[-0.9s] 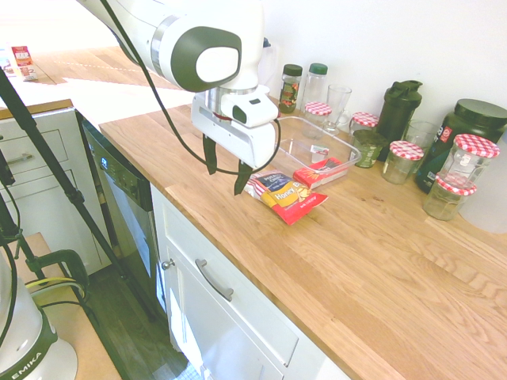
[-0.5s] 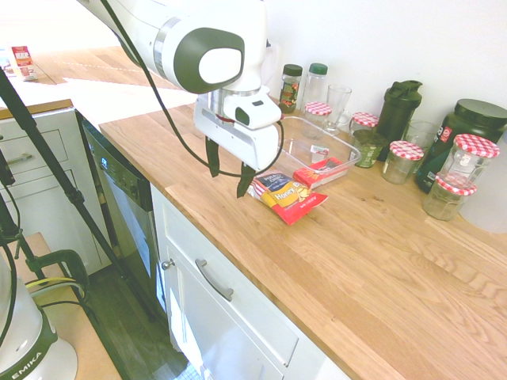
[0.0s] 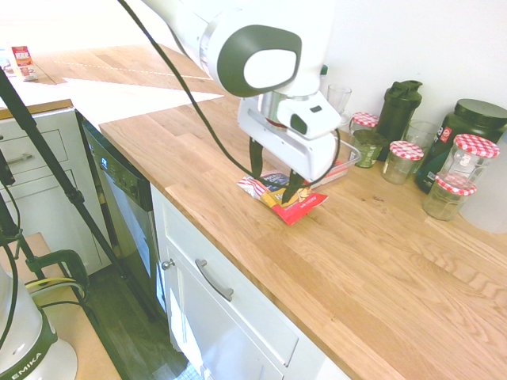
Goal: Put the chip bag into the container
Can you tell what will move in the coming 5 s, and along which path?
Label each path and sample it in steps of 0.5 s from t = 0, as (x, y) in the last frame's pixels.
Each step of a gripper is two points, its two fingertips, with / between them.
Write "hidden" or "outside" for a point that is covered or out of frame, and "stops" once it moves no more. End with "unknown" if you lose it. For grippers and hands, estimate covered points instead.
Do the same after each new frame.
red and yellow chip bag: (284, 195) (282, 193) (281, 192) (280, 189) (278, 188) (279, 183) (289, 166) (278, 107) (304, 109) (305, 124) (306, 138)
gripper: (287, 200)/(260, 177) (307, 215)/(281, 190) (304, 212)/(278, 187) (301, 210)/(281, 189) (294, 204)/(286, 196) (291, 200)/(290, 199) (295, 164)/(295, 164) (282, 88)/(282, 88) (309, 96)/(309, 96) (311, 114)/(311, 114) (316, 136)/(316, 136)

